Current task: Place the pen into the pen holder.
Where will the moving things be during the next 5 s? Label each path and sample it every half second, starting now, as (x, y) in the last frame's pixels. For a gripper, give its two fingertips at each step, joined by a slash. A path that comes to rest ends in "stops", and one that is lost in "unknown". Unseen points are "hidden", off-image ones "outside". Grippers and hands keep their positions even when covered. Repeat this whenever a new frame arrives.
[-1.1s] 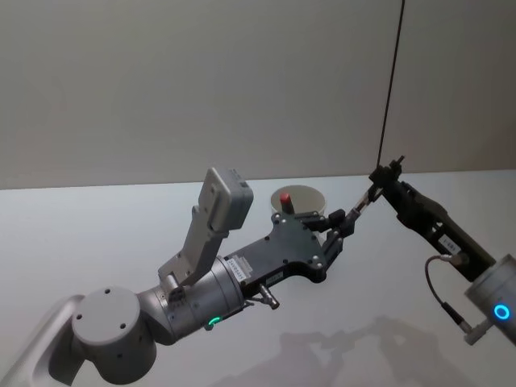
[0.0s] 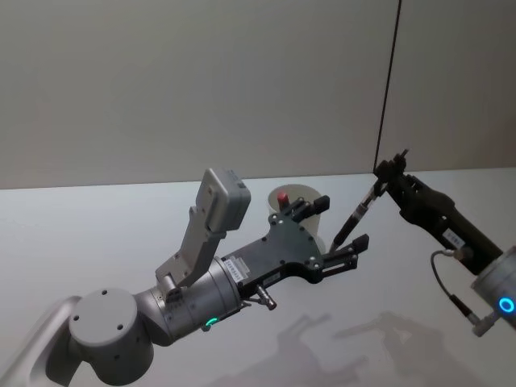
black pen: (368, 202) (381, 189) (381, 176) (381, 163) (370, 152) (362, 146) (345, 148) (330, 151) (319, 157) (311, 170) (297, 195)
robot's right gripper: (383, 166)/(388, 166) (390, 156)/(395, 155) (393, 142)/(398, 140) (382, 133)/(388, 129) (370, 124)/(374, 120) (359, 120)/(363, 116) (342, 123)/(346, 119) (328, 127)/(332, 123) (318, 133)/(322, 129) (308, 141)/(315, 134) (301, 149)/(319, 131)

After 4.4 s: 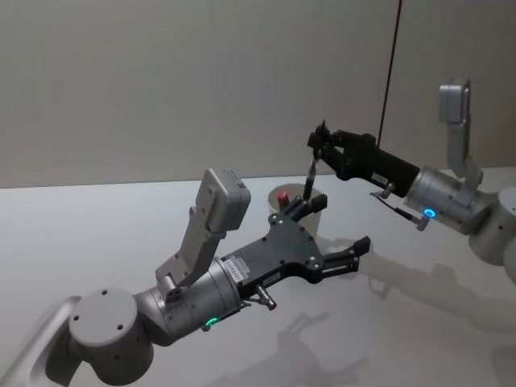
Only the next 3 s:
black pen: (314, 164) (300, 190) (286, 215) stops
red-capped pen: (292, 219) (288, 214) (284, 208) stops
robot's right gripper: (311, 139)/(316, 134) (302, 148)/(317, 132) (306, 148)/(330, 124) (323, 149)/(348, 124) (339, 161)/(366, 134) (356, 175)/(386, 147) (364, 182)/(396, 154)

